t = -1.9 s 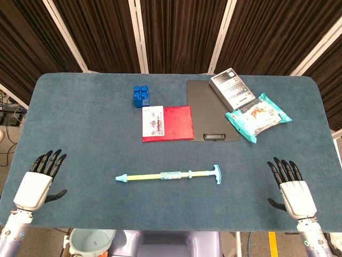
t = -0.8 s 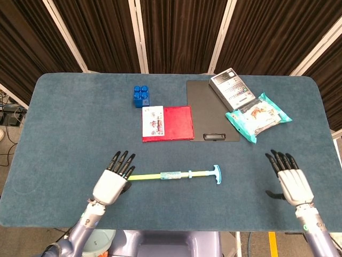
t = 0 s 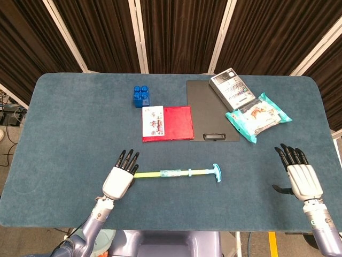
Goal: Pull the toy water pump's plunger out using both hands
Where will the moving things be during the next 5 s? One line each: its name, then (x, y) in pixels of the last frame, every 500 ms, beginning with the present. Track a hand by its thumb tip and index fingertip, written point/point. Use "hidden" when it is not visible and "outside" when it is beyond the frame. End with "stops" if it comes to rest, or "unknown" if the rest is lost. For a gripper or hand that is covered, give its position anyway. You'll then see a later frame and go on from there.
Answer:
blue and yellow toy water pump: (168, 173) (168, 170) (170, 164) (181, 167) (187, 173) (191, 177) (194, 178) (196, 177) stops
left robot hand: (134, 180)/(138, 165) (129, 172)/(131, 161) (133, 171)/(134, 159) (142, 174)/(142, 163) (148, 180)/(148, 168) (151, 182)/(151, 170) (153, 183)/(154, 171) (156, 184)/(157, 172) stops
right robot hand: (273, 186)/(275, 147) (273, 184)/(276, 146) (273, 185)/(276, 147) (259, 193)/(256, 160) (232, 195)/(228, 170) (221, 191)/(219, 170) (221, 185)/(220, 168) (225, 181)/(227, 166) (228, 180)/(228, 167) (233, 180)/(232, 166) (239, 177)/(239, 163)

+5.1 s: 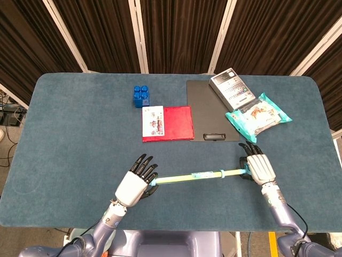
blue and yellow toy water pump: (199, 176) (199, 173) (200, 166) (201, 163) (203, 163) (205, 162) (207, 161) (208, 161) (208, 161) (202, 161) (196, 176)
left robot hand: (158, 185)/(157, 174) (154, 183)/(153, 172) (151, 179)/(149, 167) (147, 181)/(145, 169) (146, 187)/(144, 174) (143, 192)/(142, 179) (142, 197)/(141, 184) (141, 199)/(141, 186) (139, 194)/(138, 182) (130, 181)/(129, 169) (114, 171)/(112, 156)
right robot hand: (240, 176)/(240, 162) (245, 171)/(246, 158) (251, 164)/(252, 151) (258, 154)/(260, 141) (267, 147)/(269, 134) (274, 139)/(276, 125) (281, 131)/(283, 117) (284, 129)/(287, 115) (285, 133)/(289, 120) (279, 146)/(283, 133) (267, 164)/(267, 141)

